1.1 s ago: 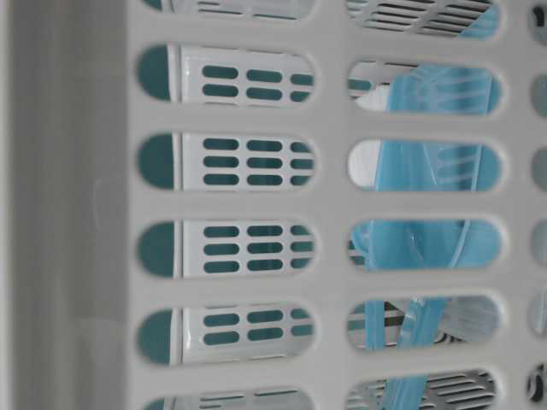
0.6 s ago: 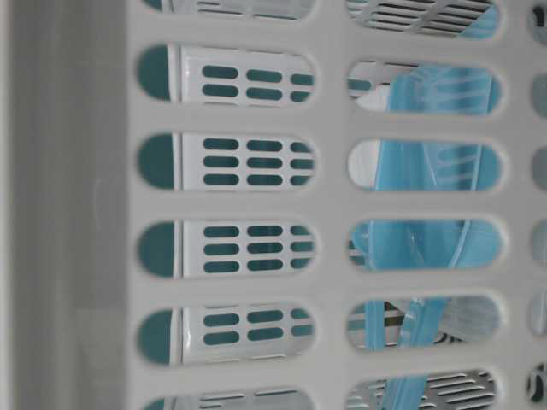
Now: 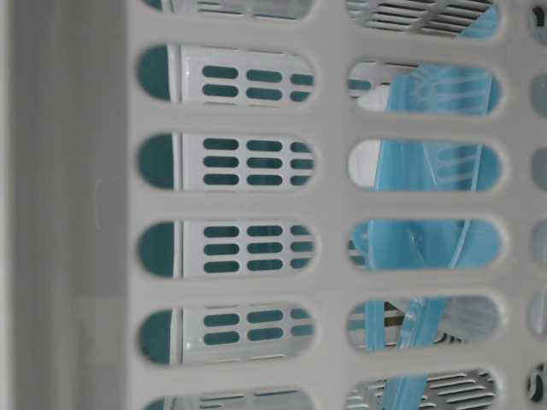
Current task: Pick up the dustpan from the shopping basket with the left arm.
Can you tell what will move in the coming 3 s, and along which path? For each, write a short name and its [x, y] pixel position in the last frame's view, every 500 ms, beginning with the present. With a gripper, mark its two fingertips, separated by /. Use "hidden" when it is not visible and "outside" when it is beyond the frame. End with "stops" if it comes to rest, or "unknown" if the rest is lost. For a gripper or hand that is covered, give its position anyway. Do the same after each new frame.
blue plastic dustpan: [436, 190] [436, 190] [436, 190] [438, 190] [233, 153] [92, 145] [50, 164]
left gripper: outside outside [385, 337]/[432, 382] [423, 344]/[456, 376] outside outside outside

